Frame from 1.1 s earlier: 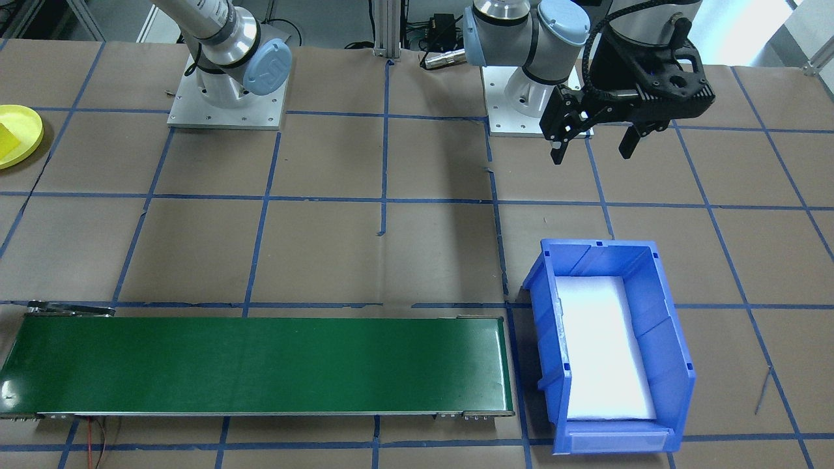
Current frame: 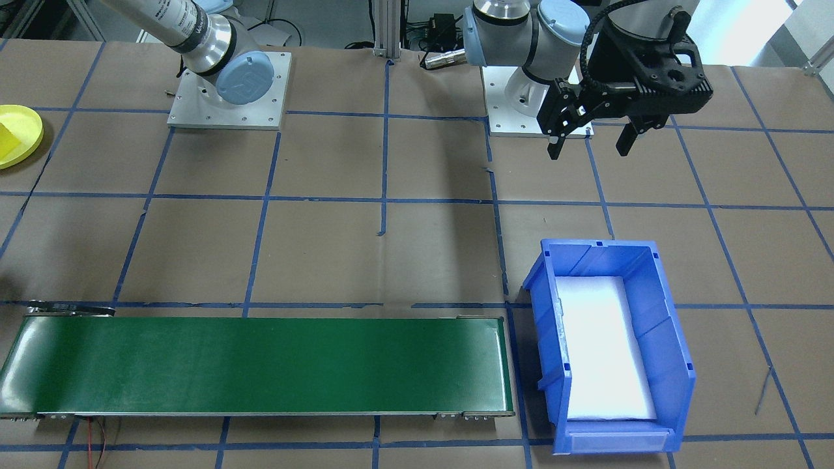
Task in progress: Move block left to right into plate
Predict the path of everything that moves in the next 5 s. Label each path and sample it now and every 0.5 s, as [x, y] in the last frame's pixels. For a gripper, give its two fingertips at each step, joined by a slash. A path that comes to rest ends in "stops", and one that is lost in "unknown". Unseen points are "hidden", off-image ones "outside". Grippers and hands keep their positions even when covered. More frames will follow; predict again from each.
robot's right gripper: outside outside outside outside [42, 154]/outside [161, 148]/[97, 140] [240, 155]/[178, 143] [240, 166]/[177, 154] [228, 180]/[161, 167] stops

